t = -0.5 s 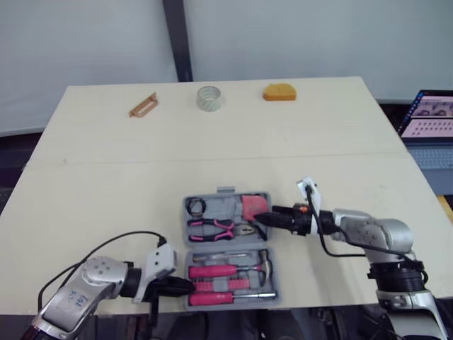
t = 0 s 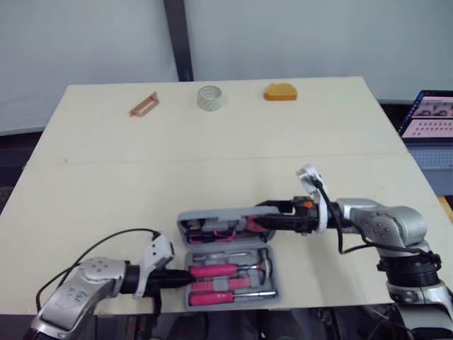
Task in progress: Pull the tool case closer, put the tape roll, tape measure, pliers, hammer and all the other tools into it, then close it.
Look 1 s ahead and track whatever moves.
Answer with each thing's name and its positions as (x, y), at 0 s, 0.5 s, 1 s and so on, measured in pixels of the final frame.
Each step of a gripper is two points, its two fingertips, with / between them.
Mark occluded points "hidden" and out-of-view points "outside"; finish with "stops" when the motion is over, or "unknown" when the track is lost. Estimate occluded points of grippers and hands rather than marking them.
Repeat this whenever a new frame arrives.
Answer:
grey tool case: (229, 259) (236, 275) (235, 276)
left gripper: (195, 277)/(194, 279) (161, 249)/(159, 251) (133, 229)/(115, 215)
right gripper: (253, 220)/(255, 206) (265, 261)/(261, 242) (313, 245)/(320, 225)

